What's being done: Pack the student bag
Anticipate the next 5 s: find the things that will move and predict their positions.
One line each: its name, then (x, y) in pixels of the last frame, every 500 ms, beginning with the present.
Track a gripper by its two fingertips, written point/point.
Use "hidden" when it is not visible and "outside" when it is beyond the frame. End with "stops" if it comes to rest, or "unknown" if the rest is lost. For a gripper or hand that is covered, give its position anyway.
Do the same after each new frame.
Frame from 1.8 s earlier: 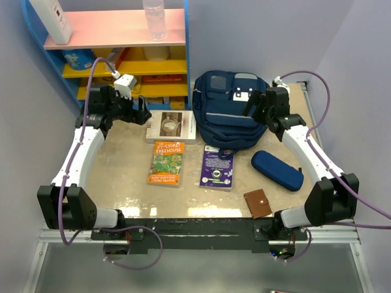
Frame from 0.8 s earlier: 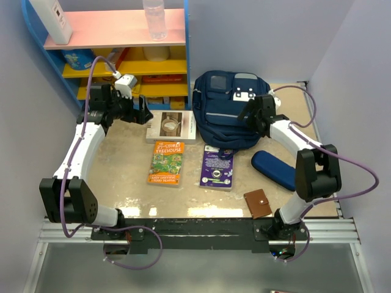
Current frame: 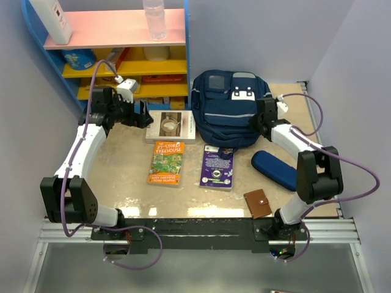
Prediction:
navy blue backpack: (230, 109) (233, 100) (227, 96) (220, 96) (194, 112) (145, 151) (159, 158) (175, 163) (186, 167) (189, 167) (188, 152)
white book with coffee cup cover: (171, 126) (170, 126) (173, 133) (168, 135) (165, 137) hidden hidden hidden (166, 136) (166, 136) hidden
orange Treehouse book: (166, 163) (166, 163) (159, 171) (156, 174) (154, 175) hidden hidden hidden (150, 177) (150, 177) (146, 169)
robot's left gripper: (135, 115)/(152, 120) (138, 119)/(154, 124) (138, 118)/(154, 123) (137, 113)/(153, 119) (103, 94)/(122, 95) (79, 97)/(97, 94) (87, 105)/(105, 106) (122, 130)/(138, 136) (128, 147)/(143, 152) (140, 150)/(142, 151) (142, 124)/(143, 125)
robot's right gripper: (251, 123)/(251, 123) (248, 89)/(248, 89) (226, 77)/(226, 77) (226, 61)/(226, 61) (195, 73)/(195, 73) (139, 107)/(139, 107) (202, 125)/(202, 125) (205, 135)/(223, 137) (223, 134)/(242, 135) (227, 144)/(240, 145) (234, 142)/(234, 142)

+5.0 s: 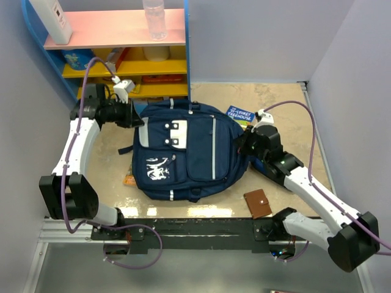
navy blue backpack: (188, 151) (177, 138) (171, 121) (153, 109) (135, 119) (137, 147) (144, 167) stops
orange Treehouse book: (146, 168) (132, 164) (126, 162) (126, 162) (126, 162) hidden hidden hidden hidden hidden hidden
robot's left gripper: (142, 121)/(143, 122) (129, 91)/(131, 91) (134, 83)/(135, 84) (117, 66)/(118, 66) (103, 64)/(106, 65) (119, 121)/(121, 121) (109, 108)/(126, 114) (137, 115)/(150, 123) (157, 136)/(165, 145) (157, 140)/(165, 151) (158, 145)/(159, 147)
robot's right gripper: (234, 141)/(234, 141) (211, 148)/(211, 148) (221, 128)/(221, 128) (199, 134)/(199, 134) (163, 157)/(163, 157) (183, 174)/(184, 174) (182, 145)/(194, 142) (178, 139)/(186, 138) (178, 146)/(185, 144) (173, 142)/(180, 141) (172, 145)/(176, 144)

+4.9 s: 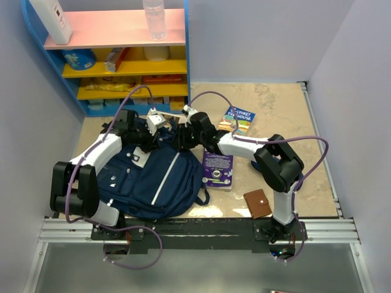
robot's right gripper: (172, 145)/(177, 144) (168, 141)/(172, 141) (181, 152)/(182, 152) (184, 153)/(184, 153) (176, 146)/(181, 144) (176, 149)/(181, 148) (178, 149)/(183, 148) (190, 139)/(197, 139) (181, 147)/(187, 146) (177, 148)/(181, 147) (181, 145)/(181, 145)

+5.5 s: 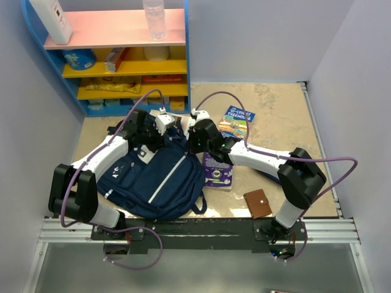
robot's left gripper: (164, 144)/(164, 144) (165, 143)/(165, 143) (162, 146)/(162, 146) (163, 147)/(163, 147) (163, 149)/(163, 149) (163, 149)/(163, 149) (162, 149)/(162, 149) (164, 148)/(164, 148) (165, 148)/(165, 148) (167, 149)/(167, 149) (156, 141)/(156, 141)
robot's right gripper: (189, 144)/(189, 144) (196, 148)/(196, 148) (208, 152)/(211, 150) (194, 154)/(198, 147) (191, 160)/(194, 154) (189, 163)/(191, 156) (187, 159)/(187, 158) (192, 156)/(192, 156) (194, 159)/(194, 159) (197, 164)/(197, 164) (198, 170)/(198, 170)

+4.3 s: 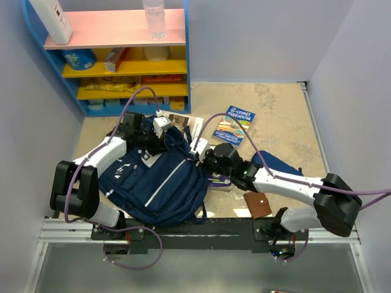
navy blue backpack: (153, 171) (150, 168) (147, 167) (145, 172) (145, 172) (145, 172) (144, 172) (143, 172) (143, 172) (144, 172) (148, 171)
robot's left gripper: (167, 149)/(167, 149) (156, 142)/(156, 142) (158, 144)/(158, 144) (158, 151)/(158, 151) (158, 151)/(158, 151) (158, 151)/(158, 151) (158, 152)/(158, 152) (157, 152)/(157, 152) (160, 143)/(163, 157) (173, 151)/(173, 161) (176, 155)/(176, 155)
robot's right gripper: (195, 162)/(195, 162) (199, 168)/(199, 168) (196, 165)/(197, 162) (187, 173)/(190, 159) (186, 168)/(188, 160) (182, 164)/(183, 158) (182, 166)/(184, 159) (182, 171)/(183, 165) (183, 167)/(183, 167) (185, 168)/(186, 167) (188, 165)/(189, 164)

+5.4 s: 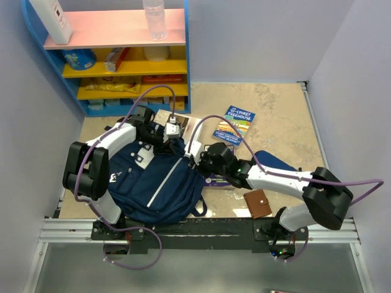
navy blue backpack: (149, 170) (148, 167) (148, 166) (149, 165) stops
robot's left gripper: (174, 152)/(174, 152) (172, 141)/(172, 141) (170, 136)/(170, 136) (170, 135)/(170, 135) (162, 116)/(172, 131) (184, 153)/(192, 171) (184, 157)/(187, 162) (182, 156)/(182, 156) (179, 153)/(179, 153) stops
robot's right gripper: (192, 167)/(192, 166) (186, 182)/(187, 182) (173, 198)/(173, 198) (157, 199)/(159, 195) (177, 161)/(186, 153) (221, 154)/(239, 157) (243, 181)/(261, 189) (254, 189)/(267, 197) (253, 190)/(264, 197) (253, 192)/(258, 195) (252, 194)/(252, 194)

